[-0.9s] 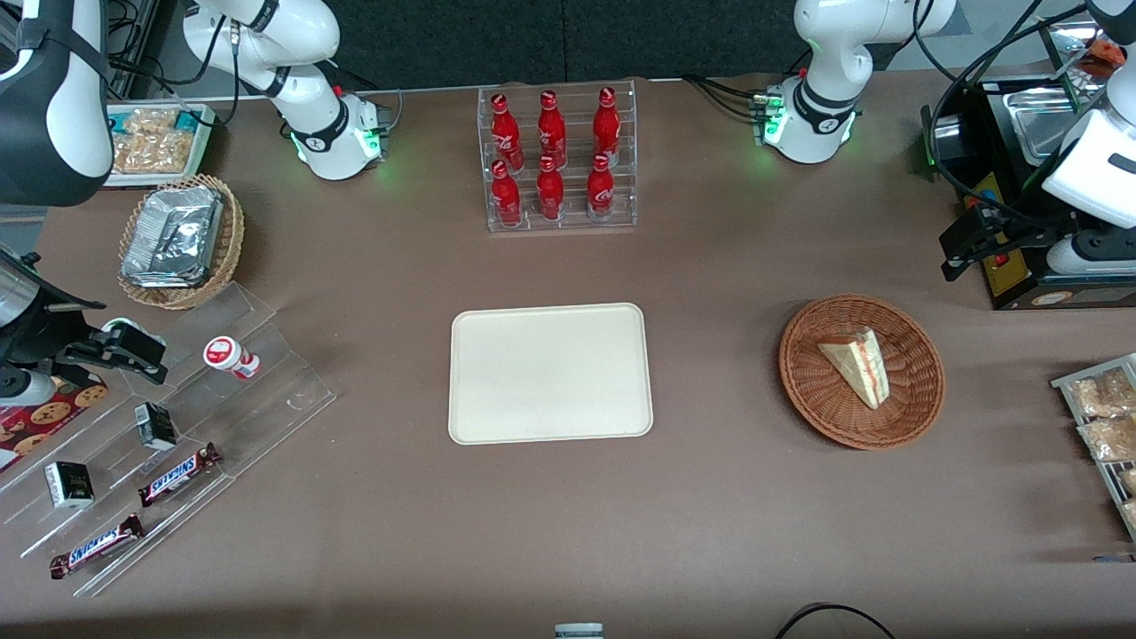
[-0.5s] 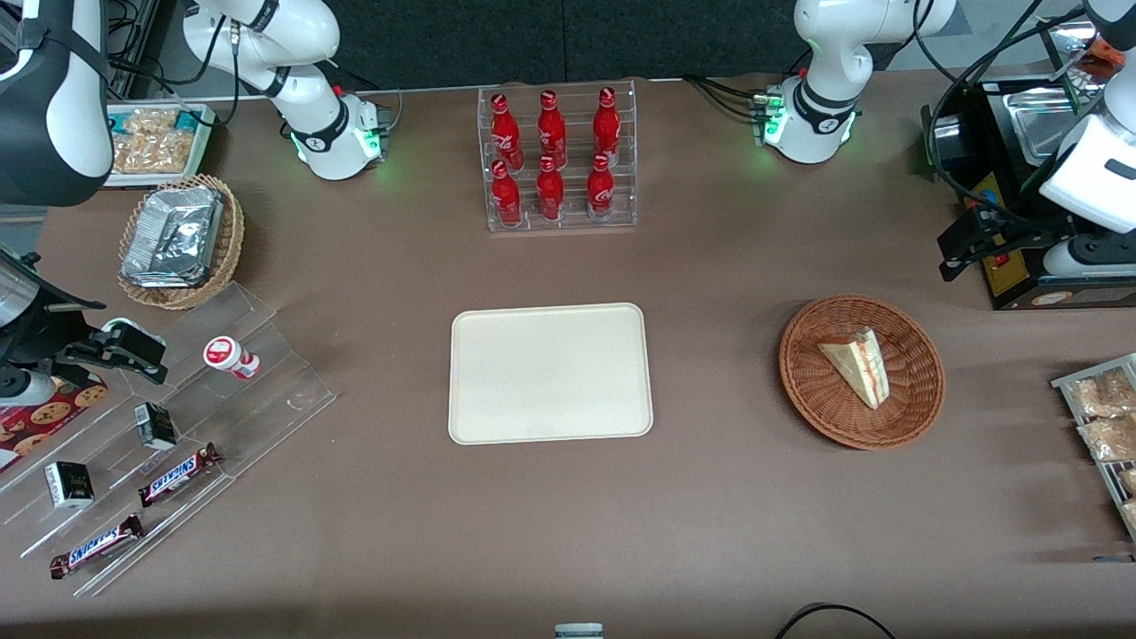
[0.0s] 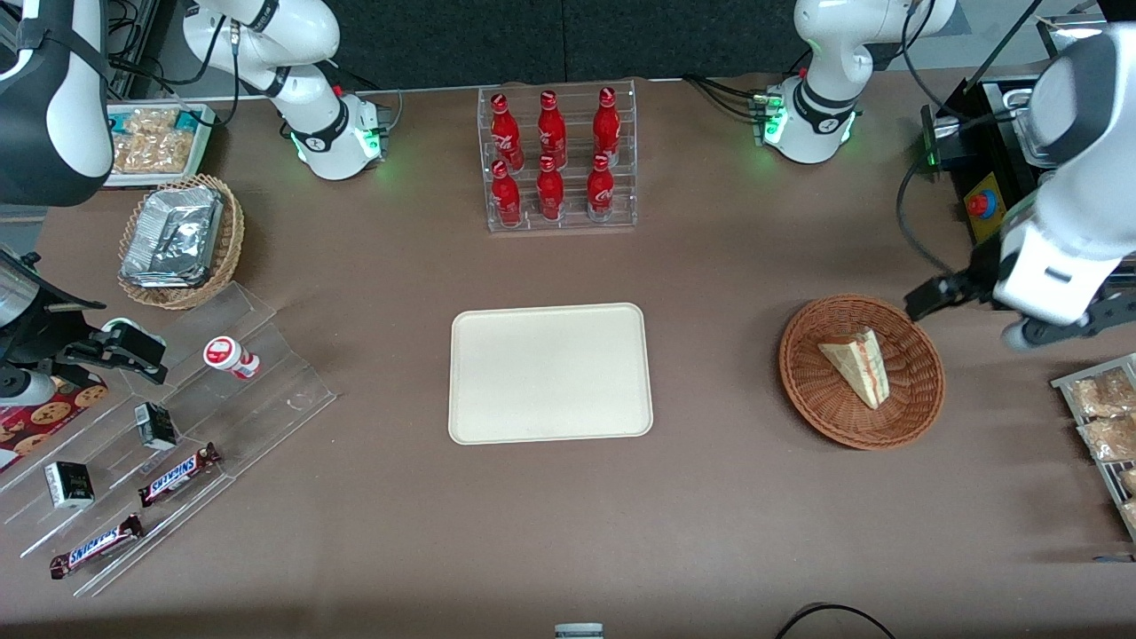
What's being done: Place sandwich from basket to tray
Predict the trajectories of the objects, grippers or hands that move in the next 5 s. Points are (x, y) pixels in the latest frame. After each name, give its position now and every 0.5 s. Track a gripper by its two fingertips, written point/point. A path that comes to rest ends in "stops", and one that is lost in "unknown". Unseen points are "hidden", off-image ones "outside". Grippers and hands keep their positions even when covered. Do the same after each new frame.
wrapped triangular sandwich: (859, 366) (859, 366) (859, 369) (859, 371) (857, 376) (836, 384) (734, 370) (665, 376) (597, 381) (549, 386) (548, 387)
gripper: (912, 316)/(975, 298) (862, 359)/(906, 331) (859, 374)/(897, 343) (847, 376)/(881, 347) (855, 374)/(867, 363) (835, 376)/(842, 371) (724, 356)/(733, 353) (614, 351)/(622, 350) (560, 367)/(568, 367) (547, 382)/(559, 382) (527, 386)/(571, 385)

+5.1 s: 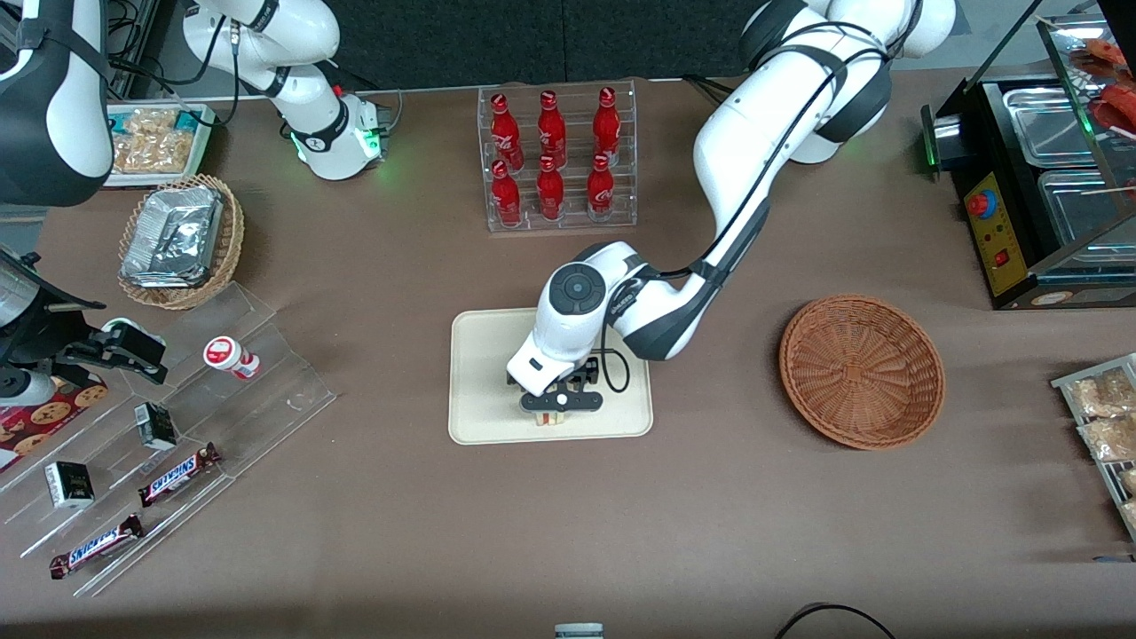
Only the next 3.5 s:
gripper: (525, 388)/(573, 387) (585, 388)/(641, 385) (725, 338)/(787, 342) (839, 291)/(902, 295) (883, 274)/(951, 281) (882, 275)/(950, 282) (888, 275)/(957, 282) (921, 258)/(998, 265)

